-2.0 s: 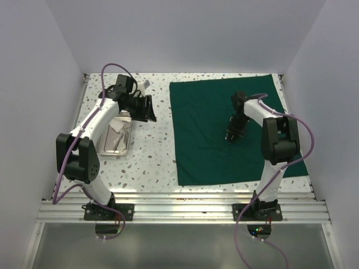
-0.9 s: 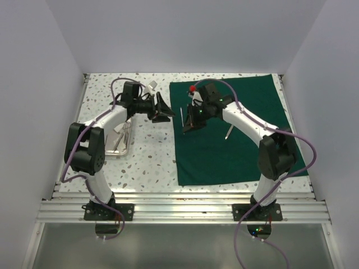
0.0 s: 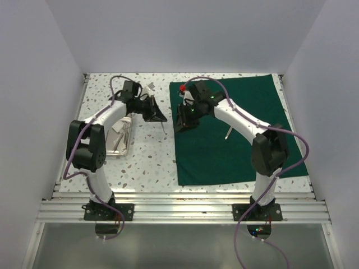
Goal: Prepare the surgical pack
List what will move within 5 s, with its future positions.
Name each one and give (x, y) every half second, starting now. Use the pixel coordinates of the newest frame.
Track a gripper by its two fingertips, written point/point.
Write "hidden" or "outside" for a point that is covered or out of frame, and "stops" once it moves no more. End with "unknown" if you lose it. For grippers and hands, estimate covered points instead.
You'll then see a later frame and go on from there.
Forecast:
slim steel tweezers: (161, 122) (122, 130) (123, 138) stops
steel surgical scissors: (232, 127) (232, 127) (232, 127) (232, 127) (230, 126) (229, 122) (190, 117) (176, 121) (163, 121) (125, 117) (121, 128)
robot's left gripper: (166, 120)/(166, 120) (122, 125)/(122, 125) (116, 131)/(123, 130) (121, 124)/(129, 123) (125, 124)/(132, 122) (134, 120)/(142, 117) (162, 116)/(167, 112) (168, 115)/(173, 111) (169, 115)/(169, 115) (127, 113)/(127, 113) (115, 123)/(121, 122)
robot's right gripper: (176, 131)/(180, 131) (210, 127)/(216, 129) (220, 127)/(228, 130) (226, 128)/(233, 130) (229, 128)/(231, 129) (229, 124)/(229, 124) (188, 118)/(189, 118) (175, 123)/(176, 123) (170, 126)/(174, 126) (182, 123)/(188, 124) (184, 125)/(189, 126)

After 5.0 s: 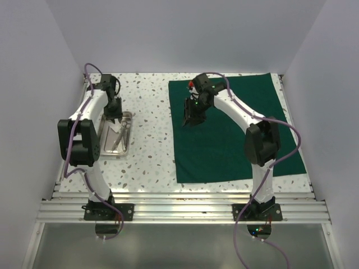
steel instrument tray: (115, 134) (115, 134) (115, 134) (114, 134) (113, 134) (114, 133) (117, 130) (131, 127) (175, 124) (202, 128) (206, 129)
slim steel tweezers: (123, 138) (123, 138) (123, 138) (123, 138) (123, 138) (124, 137) (127, 131) (142, 128) (187, 128) (213, 134) (217, 135)
steel surgical scissors: (121, 128) (121, 131) (119, 135) (117, 135) (117, 135) (117, 134) (119, 131) (134, 129) (180, 129) (206, 135) (210, 135)
white gauze pad: (116, 126) (116, 126) (111, 126) (108, 127) (108, 127) (109, 126) (109, 125) (123, 123) (169, 118) (196, 121) (199, 122)
robot's left gripper: (115, 122)/(120, 122) (124, 129)/(124, 129) (129, 135)/(129, 135) (124, 132)/(124, 132) (97, 123)/(108, 120) (90, 136)/(97, 134) (99, 137)/(101, 137) (110, 133)/(110, 133) (160, 124)/(160, 124) (188, 130)/(189, 130) (183, 130)/(199, 129)
robot's right gripper: (184, 125)/(189, 126) (183, 126)/(189, 127) (183, 126)/(189, 126) (182, 126)/(188, 127) (162, 127)/(171, 129) (171, 135)/(182, 136) (181, 131)/(191, 132) (189, 128)/(201, 129) (211, 133)/(223, 136) (225, 137)/(238, 141) (225, 139)/(238, 143)

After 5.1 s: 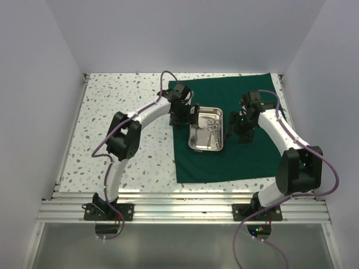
green surgical drape: (231, 129) (231, 129) (228, 130) (221, 130) (207, 133) stops
steel instrument tray: (206, 129) (206, 129) (204, 130) (198, 133) (187, 140) (187, 140) (188, 138) (194, 133) (194, 132) (194, 132) (197, 131)
slim steel tweezers: (217, 135) (217, 135) (215, 136) (210, 138) (200, 142) (200, 142) (200, 140) (206, 131) (206, 130) stops
steel surgical scissors: (210, 135) (210, 135) (208, 136) (203, 139) (192, 144) (192, 144) (190, 144) (199, 135) (199, 134) (199, 134) (202, 134)
white gauze pad: (199, 122) (199, 122) (197, 124) (190, 127) (177, 134) (176, 134) (177, 133) (182, 131) (182, 131) (182, 131) (185, 132)
robot's left gripper: (182, 128)/(198, 128) (168, 107)/(183, 108) (165, 116)/(180, 120) (153, 126)/(169, 130) (136, 139)/(153, 142) (152, 139)/(158, 139) (170, 150)/(173, 151) (189, 150)/(194, 151) (177, 122)/(191, 127) (167, 119)/(179, 121) (178, 129)/(189, 130)
robot's right gripper: (225, 139)/(238, 143) (228, 136)/(244, 141) (226, 139)/(244, 143) (218, 140)/(235, 143) (212, 140)/(228, 141) (219, 168)/(219, 168) (203, 158)/(203, 158) (217, 131)/(217, 131) (217, 134)/(229, 140) (208, 139)/(220, 145) (214, 128)/(225, 134)

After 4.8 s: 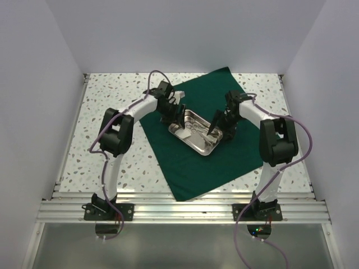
green surgical drape: (207, 133) (207, 133) (207, 133) (207, 133) (207, 133) (206, 133) (191, 133) stops
steel instrument tray: (196, 132) (199, 130) (203, 127) (205, 126) (205, 126) (204, 126) (190, 128) (189, 124) stops
slim steel tweezers: (208, 131) (211, 127) (213, 124) (214, 122) (214, 122) (213, 122) (197, 122) (196, 118) stops
steel surgical scissors: (201, 135) (205, 132) (208, 129) (210, 128) (210, 128) (209, 128) (196, 128) (194, 125) stops
white gauze pad: (183, 133) (187, 132) (191, 131) (194, 130) (194, 130) (193, 131) (179, 134) (178, 131) stops
robot's left gripper: (174, 127)/(185, 128) (183, 126)/(194, 127) (183, 127)/(194, 128) (179, 127)/(192, 128) (164, 110)/(173, 110) (157, 120)/(165, 120) (140, 130)/(149, 128) (140, 126)/(152, 123) (142, 131)/(150, 128) (159, 131)/(164, 130) (159, 134)/(163, 133)
robot's right gripper: (209, 135)/(220, 141) (218, 125)/(229, 132) (217, 122)/(229, 129) (216, 123)/(229, 130) (230, 117)/(245, 125) (233, 131)/(248, 137) (219, 129)/(234, 132) (219, 119)/(235, 123) (223, 118)/(234, 121) (218, 129)/(221, 130) (212, 131)/(215, 132)

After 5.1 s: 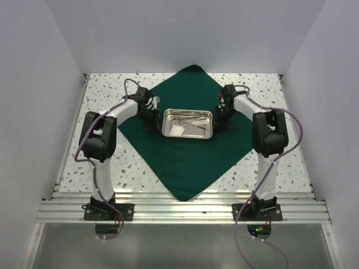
green surgical drape: (190, 131) (190, 131) (190, 131) (190, 131) (190, 131) (190, 131) (190, 131) (190, 131) (190, 128) (191, 119) (191, 115)
robot's left gripper: (159, 134)/(163, 133) (158, 133)/(163, 132) (158, 134)/(162, 134) (153, 136)/(162, 135) (143, 135)/(157, 133) (138, 142)/(151, 138) (133, 145)/(148, 141) (132, 149)/(147, 144) (131, 146)/(146, 142) (134, 136)/(149, 132) (139, 119)/(152, 115)
robot's right gripper: (212, 132)/(215, 133) (211, 132)/(215, 133) (210, 132)/(213, 132) (211, 132)/(215, 133) (215, 140)/(230, 143) (198, 188)/(207, 190) (188, 194)/(197, 197) (186, 195)/(194, 199) (185, 179)/(185, 179) (188, 124)/(188, 124) (189, 107)/(189, 107)

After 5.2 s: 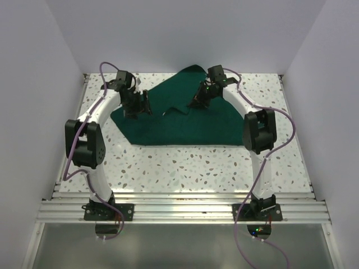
robot's left gripper: (138, 118)/(152, 114) (140, 118)/(153, 115) (140, 120)/(153, 116) (125, 113)/(141, 107) (108, 116)/(123, 108) (108, 124)/(122, 116) (109, 121)/(122, 114) (116, 117)/(120, 115) (119, 117)/(119, 117) (121, 113)/(121, 113) (123, 109)/(123, 109)
robot's right gripper: (189, 106)/(189, 106) (191, 106)/(192, 107) (189, 100)/(195, 104) (182, 100)/(184, 101) (183, 110)/(184, 110) (182, 107)/(183, 107) (159, 107)/(159, 107) (149, 125)/(149, 125) (153, 133)/(153, 133) (157, 138)/(157, 138) (157, 137)/(157, 137)

